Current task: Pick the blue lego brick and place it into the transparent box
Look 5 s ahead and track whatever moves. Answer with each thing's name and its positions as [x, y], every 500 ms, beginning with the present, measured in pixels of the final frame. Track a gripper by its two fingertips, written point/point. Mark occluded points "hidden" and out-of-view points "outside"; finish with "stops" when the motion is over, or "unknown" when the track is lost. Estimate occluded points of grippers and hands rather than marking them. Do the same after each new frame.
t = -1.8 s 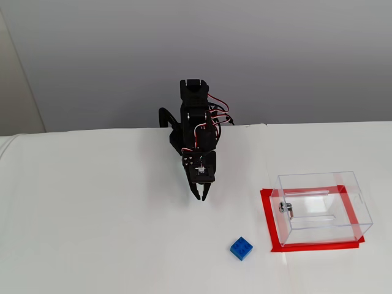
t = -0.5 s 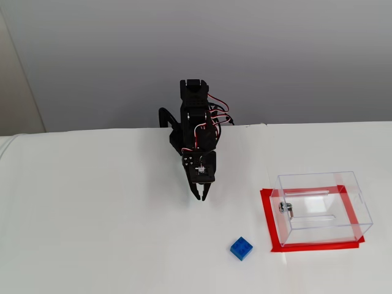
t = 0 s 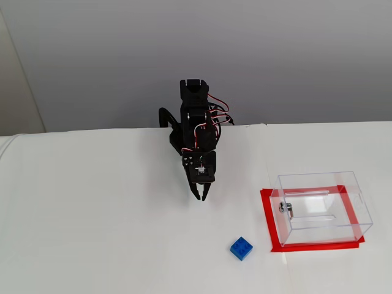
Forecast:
black robot gripper: [199, 200]/[203, 200] [199, 200]/[203, 200] [199, 200]/[203, 200] [199, 200]/[203, 200] [199, 200]/[203, 200] [199, 200]/[203, 200] [199, 200]/[203, 200] [206, 199]/[211, 199] [214, 198]/[218, 198] [215, 196]/[219, 196] [214, 195]/[219, 195]

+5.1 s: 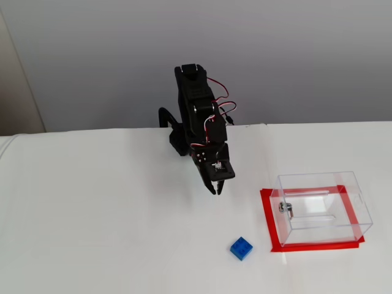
black robot gripper: [214, 194]/[219, 194] [210, 210]/[227, 205] [204, 232]/[231, 220] [209, 237]/[235, 222] [215, 247]/[241, 232] [220, 257]/[246, 240] [226, 258]/[251, 240] [225, 261]/[249, 243] [227, 263]/[251, 244] [237, 257]/[251, 244] [237, 257]/[251, 244]

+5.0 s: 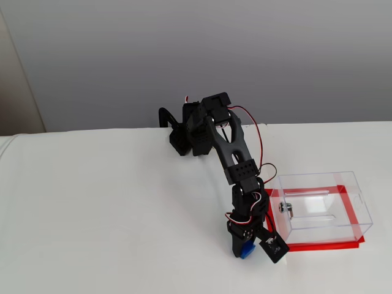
blue lego brick: [246, 248] [252, 243] [255, 222] [267, 202] [289, 181] [318, 180] [323, 187] [299, 223] [296, 230] stops
black robot gripper: [237, 257]/[251, 244] [243, 252]/[257, 239] [246, 232]/[261, 219] [259, 212]/[272, 199] [284, 192]/[292, 177] [317, 192]/[320, 177] [323, 198]/[326, 184] [318, 207]/[326, 187] [319, 203]/[327, 187] [323, 195]/[327, 187] [321, 191]/[324, 188]

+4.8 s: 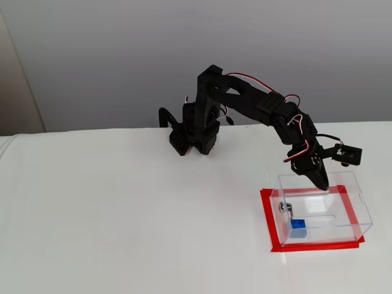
black robot gripper: [325, 190]/[328, 187] [315, 191]/[318, 188] [296, 191]/[299, 189] [246, 188]/[250, 188] [215, 186]/[219, 187] [205, 194]/[210, 195] [199, 199]/[204, 200] [197, 200]/[201, 201] stops

